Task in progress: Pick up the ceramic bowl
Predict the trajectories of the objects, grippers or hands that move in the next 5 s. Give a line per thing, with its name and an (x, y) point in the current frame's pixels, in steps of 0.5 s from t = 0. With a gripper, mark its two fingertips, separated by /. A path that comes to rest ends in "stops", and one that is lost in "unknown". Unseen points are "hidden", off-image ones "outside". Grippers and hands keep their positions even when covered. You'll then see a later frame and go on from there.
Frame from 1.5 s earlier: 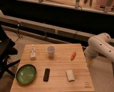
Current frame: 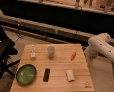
robot gripper: (84, 53)/(89, 67) (83, 53)/(89, 67) (83, 53)/(88, 67) (83, 53)/(88, 67) (82, 53)/(87, 67) (82, 53)/(87, 67) (82, 53)/(87, 67) (82, 53)/(86, 67) (78, 53)/(83, 67) (73, 54)/(80, 67) (69, 54)/(77, 68)

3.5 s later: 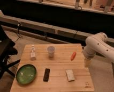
robot gripper: (82, 53)/(86, 67) (78, 53)/(83, 67) (73, 54)/(80, 67) (69, 54)/(77, 68) (65, 55)/(74, 68) (61, 55)/(70, 68) (57, 56)/(67, 68) (53, 56)/(64, 68) (49, 57)/(61, 68) (45, 57)/(58, 68) (41, 58)/(54, 69)

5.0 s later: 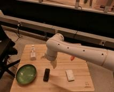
robot gripper: (41, 58)/(54, 69) (40, 60)/(53, 69) (38, 61)/(52, 70) (37, 63)/(51, 71) (36, 64)/(50, 72) (35, 66)/(49, 72) (33, 67)/(48, 73) (32, 69)/(47, 74) (31, 70)/(46, 75) (29, 72)/(45, 75) (28, 73)/(44, 76)

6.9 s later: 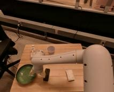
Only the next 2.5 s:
robot gripper: (30, 75)/(45, 78) (30, 75)/(45, 78) (29, 74)/(44, 78) (28, 74)/(42, 78) (29, 75)/(40, 78) (32, 77)/(36, 78)

